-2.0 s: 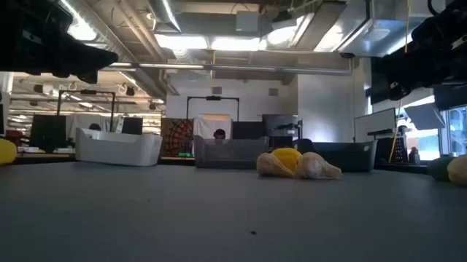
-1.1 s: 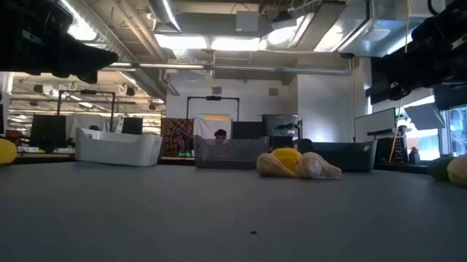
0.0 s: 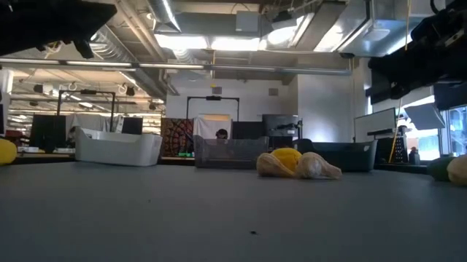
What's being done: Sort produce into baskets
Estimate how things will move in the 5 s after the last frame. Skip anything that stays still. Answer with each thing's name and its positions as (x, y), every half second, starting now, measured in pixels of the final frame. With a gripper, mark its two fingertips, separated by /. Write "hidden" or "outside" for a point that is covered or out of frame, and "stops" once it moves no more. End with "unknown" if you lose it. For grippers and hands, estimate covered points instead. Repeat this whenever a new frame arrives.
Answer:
yellow lemon: (286, 160) (286, 160) (286, 160) (286, 160) (286, 160) (286, 160) (286, 160) (273, 130) (259, 100) (240, 97) (223, 128)
robot's left gripper: (118, 10)/(117, 9) (151, 30)/(151, 30) (200, 38)/(200, 38) (262, 35)/(262, 34) (285, 79)/(295, 70) (282, 129)/(293, 127) (284, 156)/(291, 158) (283, 156)/(288, 157) (270, 87)/(276, 85) (238, 95)/(245, 94) (220, 130)/(227, 129)
robot's right gripper: (368, 67)/(368, 68) (361, 74)/(361, 74) (360, 67)/(360, 67) (361, 62)/(361, 62) (361, 61)/(361, 61) (361, 61)/(361, 61) (361, 64)/(361, 65) (361, 66)/(360, 66) (361, 69)/(360, 69) stops

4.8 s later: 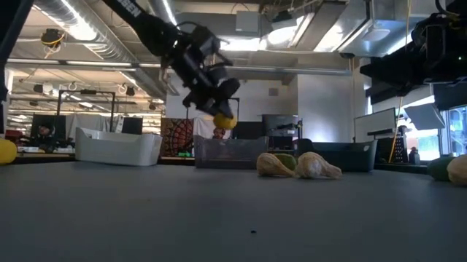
yellow lemon: (225, 120) (220, 139) (219, 141) (218, 144) (216, 152) (215, 156) stops
robot's left gripper: (224, 119)/(231, 118) (219, 137)/(226, 137) (216, 139)/(224, 140) (215, 140)/(224, 141) (220, 125)/(231, 125) (230, 93)/(238, 90) (237, 94)/(245, 87) stops
robot's right gripper: (360, 72)/(360, 72) (360, 72)/(360, 72) (360, 72)/(360, 73) (360, 75)/(360, 75) (360, 74)/(360, 74) (360, 68)/(360, 69) (339, 60)/(339, 61) (305, 89)/(306, 89) (288, 124)/(295, 123) (285, 150)/(288, 144) (283, 166)/(284, 159)

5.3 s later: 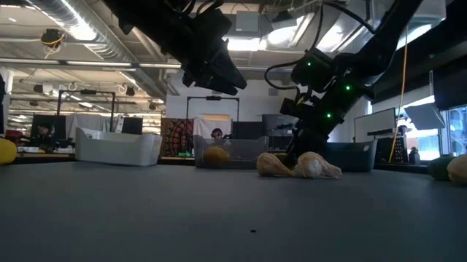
green lime: (282, 162) (280, 150) (299, 108) (313, 110) (319, 129) (320, 143) hidden hidden hidden hidden hidden
robot's right gripper: (283, 167)/(283, 163) (283, 152)/(284, 149) (302, 109)/(304, 106) (315, 112)/(319, 110) (317, 131)/(322, 131) (319, 150)/(324, 150) (318, 155)/(323, 155) (317, 155)/(323, 155) (314, 139)/(322, 139) (313, 98)/(316, 103) (315, 104)/(317, 108)

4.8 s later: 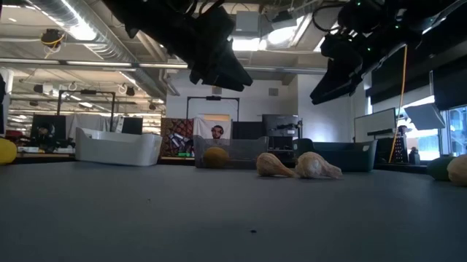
garlic bulb: (274, 166) (274, 166) (274, 166) (279, 165) (284, 165) (286, 165) (287, 165) (287, 165) (287, 165) (272, 149) (239, 109)
robot's left gripper: (244, 89)/(251, 84) (256, 99)/(263, 94) (269, 133)/(273, 131) (267, 159)/(271, 159) (271, 151)/(274, 151) (276, 136)/(282, 133) (285, 147)/(291, 148) (282, 164)/(286, 167) (285, 163)/(287, 164) (272, 150)/(274, 151) (239, 104)/(240, 103)
robot's right gripper: (311, 98)/(314, 103) (317, 107)/(319, 112) stops

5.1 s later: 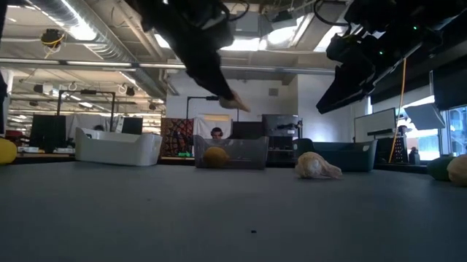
garlic bulb: (233, 101) (187, 108) (146, 117) (138, 130) hidden hidden hidden hidden hidden hidden hidden
robot's left gripper: (230, 100)/(231, 98) (178, 105)/(180, 105) (140, 117)/(146, 120) (137, 130)/(145, 133) (134, 134)/(146, 137) (143, 110)/(154, 112) (153, 97)/(163, 93) (181, 83)/(188, 75) (226, 94)/(233, 90) (263, 118)/(270, 117) (290, 135)/(295, 132)

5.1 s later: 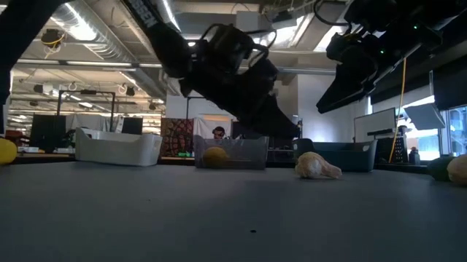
garlic bulb: (317, 167) (317, 167) (323, 166) (329, 166) (334, 165) (335, 165) (335, 165) (334, 166) (331, 161) (302, 133) (256, 90)
robot's left gripper: (295, 137)/(299, 134) (309, 153)/(312, 149) (307, 167)/(310, 164) (312, 164)/(313, 164) (310, 165)/(310, 165) (315, 157)/(318, 156) (331, 147)/(336, 147) (337, 158)/(341, 155) (338, 157)/(340, 157) (317, 122)/(319, 120) (263, 87)/(265, 85)
robot's right gripper: (318, 107)/(320, 112) (318, 108)/(321, 113) (317, 111)/(321, 116) (318, 125)/(321, 128) (321, 126)/(323, 130) (352, 143)/(350, 147) stops

